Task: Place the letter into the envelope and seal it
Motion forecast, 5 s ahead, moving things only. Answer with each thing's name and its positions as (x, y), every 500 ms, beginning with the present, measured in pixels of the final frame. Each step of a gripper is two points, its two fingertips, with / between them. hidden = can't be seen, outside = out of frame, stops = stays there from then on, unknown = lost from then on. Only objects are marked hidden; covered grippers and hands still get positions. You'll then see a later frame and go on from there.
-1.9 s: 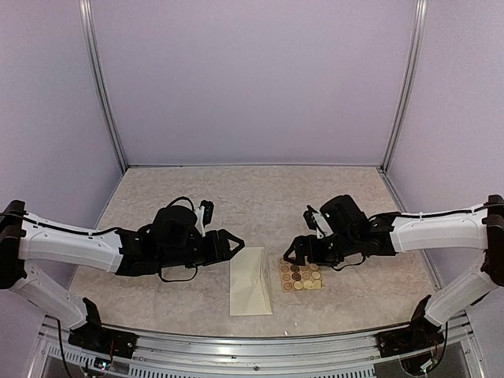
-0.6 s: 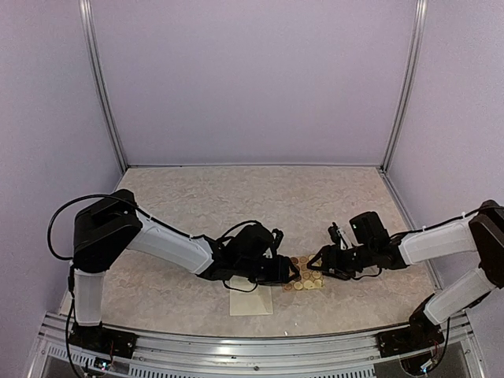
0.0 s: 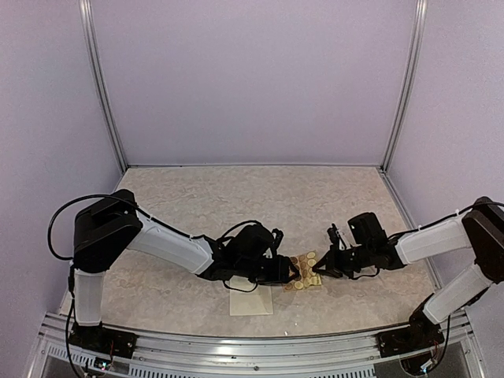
sheet of round seal stickers: (301, 272) (298, 249) (278, 239) (262, 263) (261, 272) (256, 261) (256, 259) (255, 258) (255, 259) (253, 258) (253, 238)
round brown seal sticker: (305, 274) (301, 251) (283, 242) (268, 263) (270, 267) (266, 253) (266, 252) (264, 251) (262, 253) (257, 254) (257, 233)
robot's left gripper: (284, 276)/(298, 275) (262, 238)/(284, 237) (228, 207)/(247, 215) (237, 231)/(243, 241) (246, 250)/(246, 251) (236, 240)/(236, 240) (236, 238)/(236, 238) (240, 241)/(241, 245) (244, 245)/(245, 245) (245, 243)/(245, 244) (189, 199)/(203, 201)
robot's right gripper: (313, 269)/(314, 269) (312, 243)/(312, 243) (290, 229)/(290, 229) (271, 243)/(271, 242) (271, 242)/(271, 242) (281, 254)/(272, 245) (275, 249)/(272, 246) (273, 247)/(272, 247) (270, 250)/(270, 250) (263, 256)/(263, 256) (264, 230)/(264, 229)

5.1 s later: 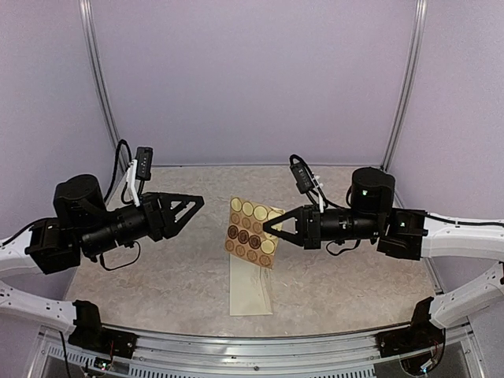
sheet of round seal stickers: (254, 232) (250, 232) (254, 231) (256, 228) (258, 222) (262, 222) (255, 238) (257, 240) (262, 236) (267, 230) (267, 225)
round brown seal sticker: (257, 228) (251, 229) (252, 229) (254, 230) (255, 232) (256, 233) (253, 237) (255, 241) stops
robot's left gripper: (190, 199)/(204, 201) (235, 228)/(252, 242) (247, 226)/(260, 240) (254, 233)/(261, 242) (257, 236)/(260, 240) (258, 239)/(260, 242) (235, 217)/(246, 225) (245, 224)/(259, 227) (255, 224)/(259, 225) (257, 225)/(257, 226) (258, 229)/(258, 229)
robot's right gripper: (264, 227)/(264, 227) (257, 227)/(257, 227) (255, 230)/(255, 230) (255, 229)/(254, 229) (253, 230)/(253, 230) (253, 229)/(253, 229) (256, 238)/(256, 238) (258, 245)/(258, 245) (258, 247)/(258, 247) (257, 243)/(257, 243) (259, 240)/(259, 240)

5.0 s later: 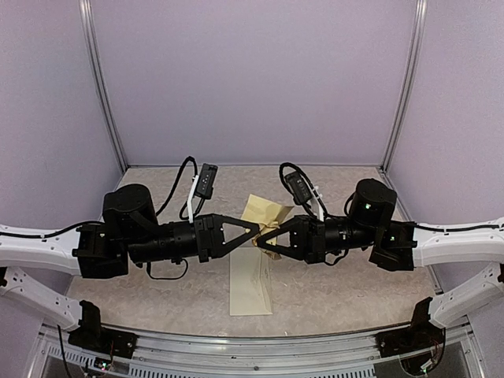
sheet of round seal stickers: (267, 225) (263, 230) (261, 232) (263, 227) (266, 224) (269, 232) (263, 239) (262, 239) (261, 236) stops
robot's left gripper: (258, 229)/(258, 229) (253, 235)/(260, 237) (256, 237)/(259, 238) (257, 238)/(258, 238) (256, 237)/(257, 237) (248, 237)/(249, 237) (252, 236)/(262, 236) (254, 235)/(259, 234) (257, 237)/(260, 236) stops
robot's right gripper: (259, 240)/(259, 240) (260, 236)/(260, 235) (261, 237)/(261, 237) (261, 237)/(261, 237) (262, 234)/(262, 234) (270, 227)/(270, 227) (262, 238)/(262, 237) stops

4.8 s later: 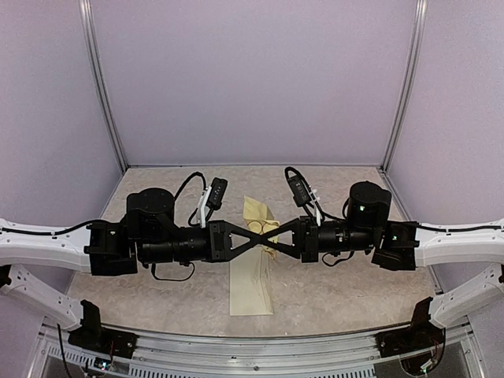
sheet of round seal stickers: (261, 230) (266, 235) (266, 236) (263, 240) (263, 240) (264, 238) (266, 238) (267, 240) (268, 235) (301, 238) (328, 269)
round brown seal sticker: (259, 239) (260, 237) (259, 237) (257, 239) (258, 239) (259, 239) (259, 239) (260, 239) (258, 239) (244, 233) (241, 233)
robot's left gripper: (258, 239)/(260, 238) (257, 243)/(257, 243) (252, 238)/(258, 237) (252, 239)/(259, 238) (255, 239)/(258, 239) (258, 239)/(259, 239) (259, 239)/(260, 239) (260, 242)/(260, 242) (254, 242)/(254, 242) (236, 232)/(236, 232) (236, 234)/(236, 234)
robot's right gripper: (260, 239)/(261, 239) (264, 232)/(264, 232) (263, 234)/(263, 234) (261, 238)/(261, 238) (261, 239)/(261, 238) (261, 239)/(261, 239) (261, 238)/(262, 238) (262, 237)/(262, 237) (266, 231)/(266, 231) (290, 226)/(290, 226) (327, 239)/(346, 245)

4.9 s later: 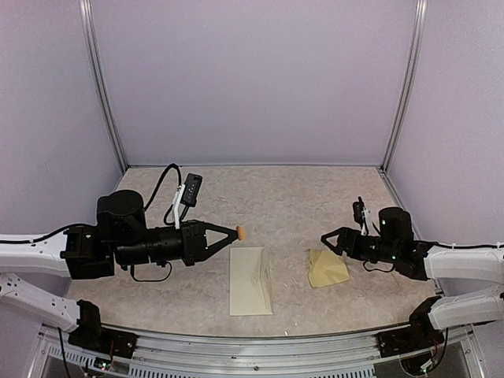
cream envelope: (250, 281) (250, 281) (250, 281) (250, 281) (250, 281) (250, 281) (250, 281) (250, 281) (249, 282) (240, 283) (223, 283)
round brown seal sticker: (240, 233) (245, 234) (248, 234) (248, 235) (247, 235) (248, 232) (269, 229) (296, 237) (294, 244) (286, 252) (274, 259)
robot's left gripper: (236, 234)/(236, 234) (239, 233)/(239, 233) (243, 236)/(244, 236) (243, 236)/(244, 237) (243, 236)/(243, 236) (240, 235)/(246, 238) (235, 233)/(245, 236) (272, 247)/(283, 251) (263, 261)/(272, 265) (251, 265)/(260, 268) (214, 262)/(223, 262)
robot's right gripper: (322, 238)/(338, 243) (319, 233)/(332, 234) (262, 231)/(264, 227) (252, 234)/(253, 230) (251, 233)/(251, 233) (253, 230)/(253, 229) (262, 226)/(263, 226) (301, 236)/(301, 236) (302, 239)/(302, 239) (281, 255)/(281, 255) (275, 258)/(276, 258)

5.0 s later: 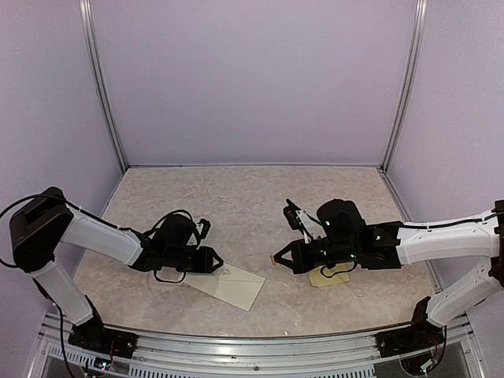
cream envelope: (222, 283) (224, 303) (222, 304) stops
round brown seal sticker: (273, 260) (256, 272) (230, 292) (223, 297) (222, 301) (220, 305) stops
robot's left gripper: (213, 264)/(222, 263) (209, 286)/(218, 285) (207, 288)/(214, 287) (206, 289)/(214, 287) (206, 289)/(214, 288) (207, 289)/(214, 288) (207, 288)/(214, 287) (208, 289)/(215, 287) (216, 286)/(223, 285) (229, 265)/(236, 265) (204, 278)/(208, 277)
robot's right gripper: (275, 258)/(275, 258) (257, 271)/(257, 271) (231, 293)/(231, 292) (224, 296)/(225, 296) (223, 301)/(223, 301) (222, 304)/(222, 304) (218, 307)/(218, 307) (213, 313)/(221, 304) (222, 300)/(234, 286) (235, 289)/(251, 276) (223, 296)/(224, 296)

